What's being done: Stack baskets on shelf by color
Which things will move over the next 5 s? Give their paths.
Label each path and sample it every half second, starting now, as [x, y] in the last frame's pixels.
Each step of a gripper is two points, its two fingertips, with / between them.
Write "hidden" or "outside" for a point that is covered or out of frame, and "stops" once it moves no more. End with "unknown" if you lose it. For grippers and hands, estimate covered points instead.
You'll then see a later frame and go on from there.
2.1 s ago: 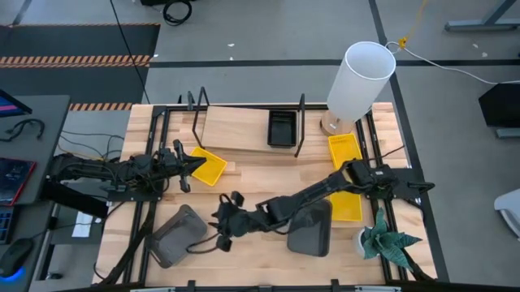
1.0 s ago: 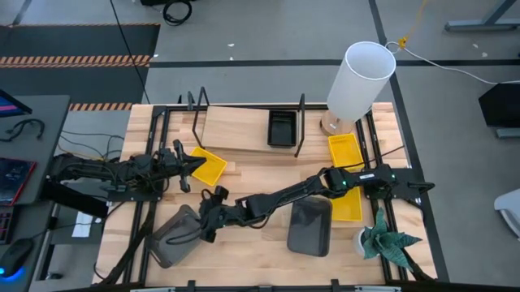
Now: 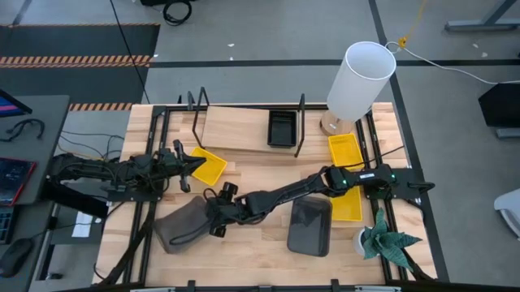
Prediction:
gray plastic basket: [184, 225] [204, 219] [227, 204] [240, 194] [239, 193] [240, 193] [245, 192] [257, 193] [273, 197] [291, 213] [298, 224]
robot's right gripper: [209, 214]/[213, 200] [224, 205]/[228, 191] [249, 184]/[251, 170] [242, 178]/[243, 164] [210, 216]/[215, 201] [219, 218]/[224, 205] [240, 221]/[241, 218] [253, 222]/[253, 221] [269, 232]/[269, 232] [291, 248]/[291, 248] [305, 261]/[305, 260]

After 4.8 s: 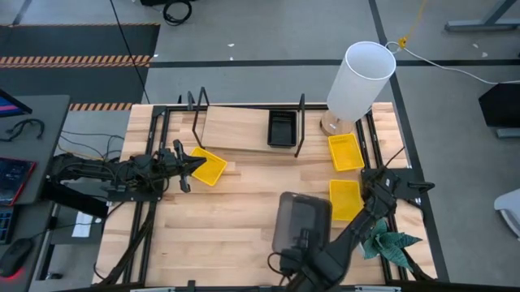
gray plastic basket: [296, 224] [302, 225] [309, 226] [315, 227] stops
robot's right gripper: [300, 259]/[300, 259] [313, 252]/[313, 251] [308, 257]/[308, 256] [319, 260]/[319, 258] [318, 259]/[319, 256] [313, 260]/[316, 252] [309, 253]/[311, 248] [305, 251]/[306, 249] [299, 255]/[302, 248] [295, 254]/[300, 244] [297, 246]/[297, 245]

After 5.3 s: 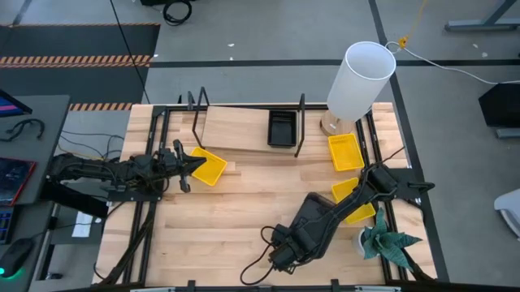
gray plastic basket: [313, 225] [281, 208] [257, 166] [251, 115] [250, 113] [250, 114] [253, 118] stops
gray plastic basket: [313, 225] [281, 209] [257, 169] [251, 118] [250, 116] [250, 117] [253, 121] stops
robot's right gripper: [291, 247]/[291, 246] [268, 234]/[268, 233] [248, 196]/[248, 195] [241, 146]/[241, 145] [241, 135]/[241, 134] [242, 139]/[242, 138] [241, 141]/[242, 138] [242, 142]/[242, 137] [242, 141]/[243, 135] [256, 145]/[256, 140] [290, 169]/[289, 163]

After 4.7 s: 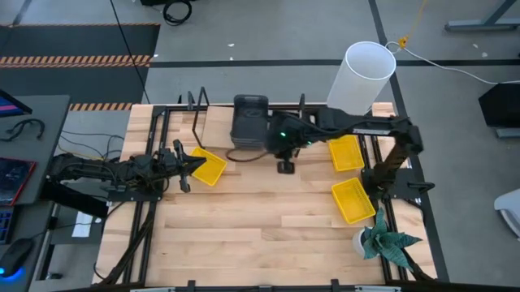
yellow basket: [353, 200] [353, 200] [353, 200] [353, 200] [353, 200] [353, 200] [353, 200] [353, 200] [354, 200] [354, 198] [350, 190]
robot's right gripper: [269, 154]/[269, 148] [301, 175]/[300, 170] [319, 184]/[318, 177] [335, 193]/[335, 186] [338, 201]/[341, 195] [348, 211]/[348, 205] [346, 225]/[345, 216] [349, 226]/[347, 217] [345, 223]/[346, 214] [342, 213]/[345, 207] [342, 211]/[343, 210]

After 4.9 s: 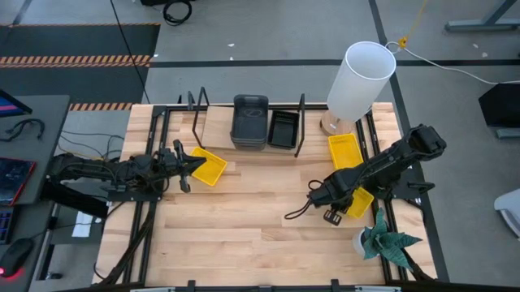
yellow basket: [351, 194] [347, 181] [347, 161] [346, 156] [345, 157] [337, 173] [330, 182] [326, 184] [323, 186] [318, 193] [312, 206]
yellow basket: [345, 152] [345, 152] [345, 152] [345, 152] [345, 157] [337, 173] [330, 182] [326, 184] [323, 186] [318, 193] [312, 206]
robot's right gripper: [342, 210]/[343, 209] [339, 203]/[339, 203] [338, 172]/[339, 172] [341, 156]/[341, 156] [338, 166]/[338, 166] [330, 185]/[330, 185] [319, 194]/[322, 191] [338, 175]/[341, 172] [344, 168]/[345, 165] [308, 181]/[309, 180] [283, 193]/[283, 193]

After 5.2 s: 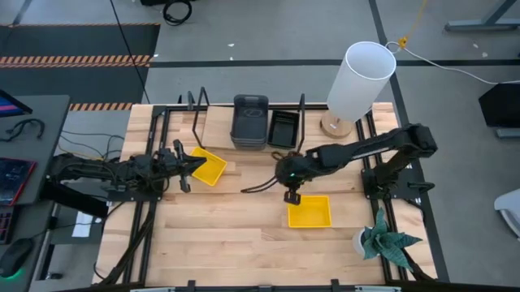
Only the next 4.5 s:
yellow basket: [205, 166] [205, 166] [205, 166] [205, 166] [205, 166] [205, 166] [205, 166] [205, 166] [206, 167] [219, 172]
robot's left gripper: [206, 159]/[206, 160] [206, 159]/[206, 160] [206, 159]/[206, 160] [204, 155]/[204, 156] [200, 160]/[201, 161] [190, 162]/[194, 164] [186, 158]/[190, 161] [183, 156]/[191, 160] [189, 164]/[192, 165] [203, 168]/[203, 168]
robot's right gripper: [280, 185]/[280, 184] [291, 167]/[291, 166] [305, 160]/[305, 159] [310, 162]/[310, 161] [310, 162]/[310, 161] [309, 162]/[309, 161] [306, 164]/[306, 164] stops

